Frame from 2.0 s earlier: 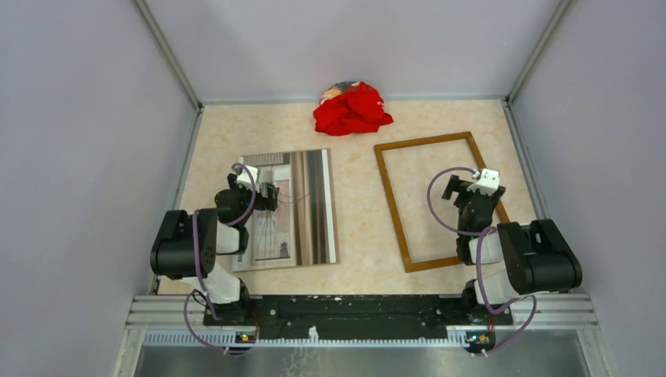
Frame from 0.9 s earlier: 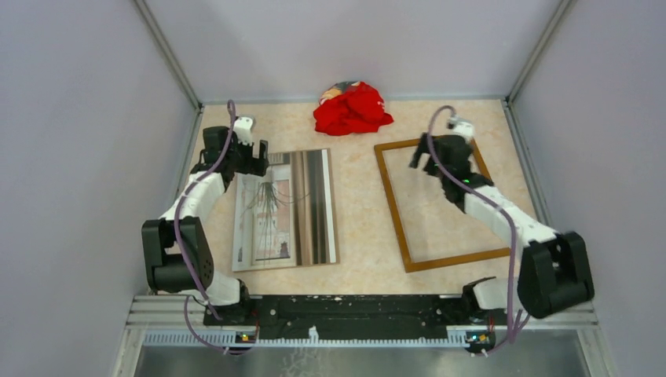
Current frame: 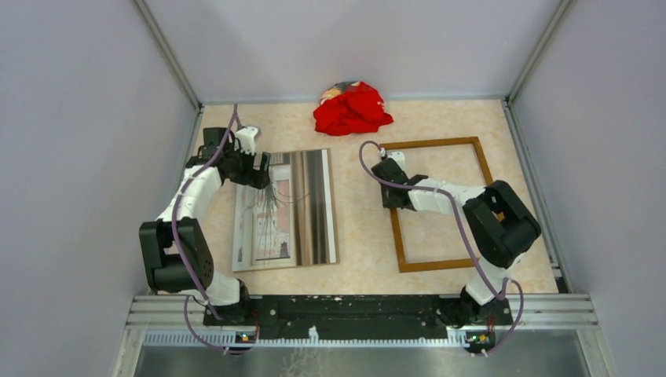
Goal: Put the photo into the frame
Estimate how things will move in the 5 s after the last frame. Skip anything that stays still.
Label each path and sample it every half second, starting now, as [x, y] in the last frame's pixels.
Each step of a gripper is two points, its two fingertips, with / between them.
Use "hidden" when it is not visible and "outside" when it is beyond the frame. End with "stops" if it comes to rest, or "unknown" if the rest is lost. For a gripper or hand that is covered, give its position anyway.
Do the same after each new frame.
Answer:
wooden picture frame: [441, 202] [417, 180] [369, 175] [358, 176] [378, 180] [393, 187] [396, 197] [399, 208] [400, 212] [400, 211] [405, 203]
robot's left gripper: [245, 175]/[269, 182] [263, 168]/[285, 178] [277, 158]/[299, 172] [278, 157]/[299, 171] [277, 156]/[299, 170] [276, 156]/[299, 170] [276, 157]/[298, 172] [275, 159]/[297, 174] [274, 161]/[296, 176] [255, 165]/[279, 177] [237, 169]/[263, 179]
robot's right gripper: [391, 200]/[395, 200] [370, 169]/[375, 169] [343, 147]/[346, 148] [351, 140]/[351, 143] [385, 133]/[387, 150] [401, 154]/[415, 167] [428, 181]/[437, 184] [451, 193]/[459, 194] [419, 189]/[436, 189] [342, 208]/[358, 204] [354, 205]/[357, 204]

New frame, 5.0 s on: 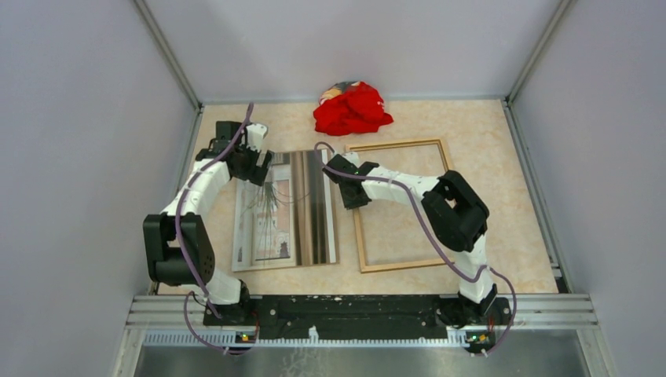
robot's left gripper: [237, 169]/[262, 179] [226, 172]/[252, 181] [228, 172]/[253, 182] [227, 174]/[252, 186] [197, 177]/[223, 186] [207, 187]/[231, 193] [217, 186]/[239, 192] stops
robot's right gripper: [355, 205]/[357, 204] [359, 202]/[362, 201] [361, 198]/[364, 198] [359, 199]/[379, 199] [317, 172]/[341, 171] [323, 185]/[345, 187] [320, 180]/[340, 187] [323, 182]/[337, 191] [320, 177]/[331, 187] [316, 176]/[324, 184] [316, 185]/[316, 185]

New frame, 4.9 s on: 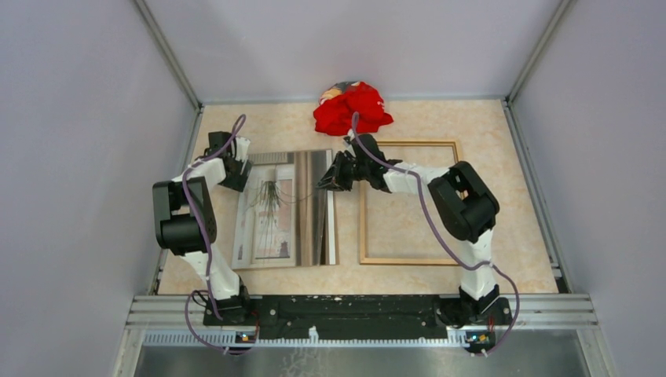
wooden picture frame: [415, 201] [415, 201] [415, 201] [415, 201] [415, 201] [414, 202] [394, 199] [389, 201] stops
clear glazing sheet: [283, 206] [328, 189] [394, 175] [412, 184] [411, 185] [406, 186] [396, 191] [388, 191] [382, 184] [376, 175] [375, 180]
robot's left gripper: [218, 182]/[240, 189] [213, 163]/[239, 172] [303, 152]/[323, 169] [342, 181]/[361, 195] [350, 189]/[367, 199] [351, 190]/[362, 197] [330, 183]/[341, 192] [325, 186]/[337, 196] [300, 176]/[316, 184] stops
robot's right gripper: [316, 186]/[316, 186] [351, 147]/[351, 147] [433, 153]/[434, 153] [458, 156]/[458, 156] [457, 159]/[457, 159] [447, 160]/[447, 160] [439, 167]/[439, 167] [429, 166]/[429, 166] [417, 154]/[417, 154] [405, 141]/[405, 141] [403, 147]/[403, 147]

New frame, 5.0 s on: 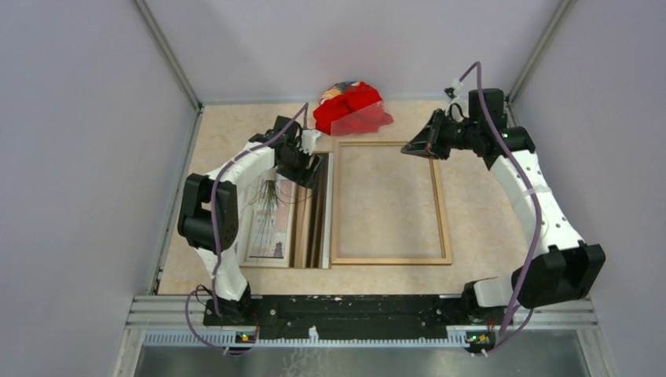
clear glazing sheet: [375, 180] [377, 191] [379, 209] [379, 215] [374, 220] [371, 223] [371, 223] [370, 222] [368, 217] [376, 197] [374, 190]
robot's left gripper: [296, 179]/[313, 187] [297, 183]/[314, 192] [306, 194]/[321, 206] [299, 187]/[314, 200] [302, 195]/[317, 208] [303, 196]/[318, 208] [304, 197]/[318, 209] [301, 195]/[316, 208] [307, 198]/[321, 211] [306, 189]/[323, 203] [305, 186]/[323, 199]
robot's right gripper: [402, 150]/[402, 150] [405, 167]/[406, 167] [410, 196]/[410, 196] [411, 206]/[414, 209] [405, 210]/[414, 219] [409, 222]/[422, 234] [406, 232]/[417, 242] [402, 230]/[409, 238] [400, 221]/[403, 225] [406, 172]/[406, 172] [402, 170]/[402, 170]

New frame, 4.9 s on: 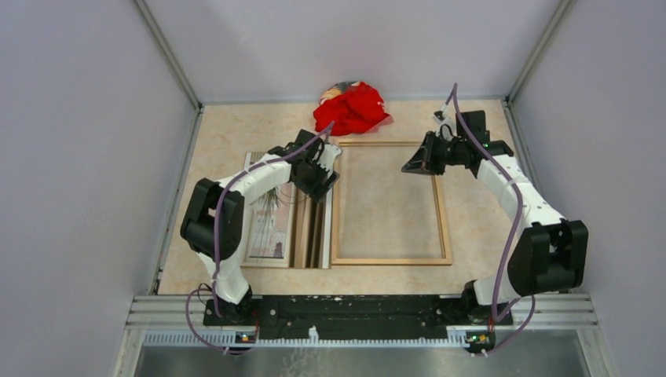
clear glazing sheet: [375, 191] [372, 190] [371, 190] [371, 190] [370, 192] [370, 193] [373, 200] [375, 205] stops
robot's left gripper: [305, 185]/[323, 199] [311, 196]/[324, 206] [318, 201]/[328, 208] [320, 200]/[328, 206] [320, 201]/[328, 206] [320, 201]/[328, 206] [321, 202]/[327, 206] stops
robot's right gripper: [402, 170]/[402, 170] [398, 170]/[398, 170] [397, 167]/[397, 167] [397, 169]/[397, 169] [396, 171]/[396, 171] [397, 174]/[397, 174] [398, 183]/[398, 183] [401, 187]/[401, 187] [401, 190]/[401, 190] [397, 184]/[397, 184] [397, 188]/[407, 195]

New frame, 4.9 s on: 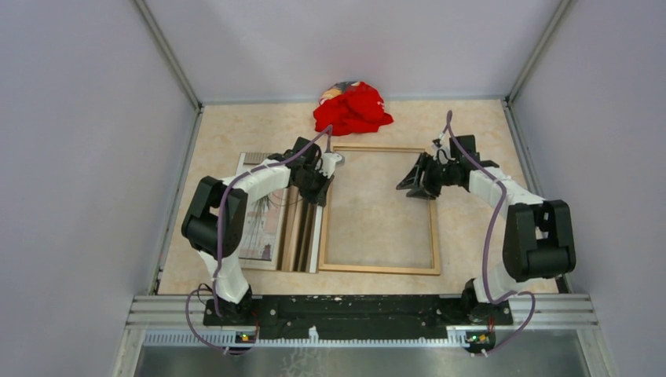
robot's right gripper: [397, 188]/[406, 194] [400, 188]/[419, 197] [395, 188]/[416, 197] [401, 189]/[428, 195] [401, 190]/[429, 196] [401, 193]/[430, 198] [400, 192]/[428, 197] [396, 179]/[410, 183] [392, 179]/[395, 181] [387, 173]/[389, 176] [386, 168]/[388, 170]

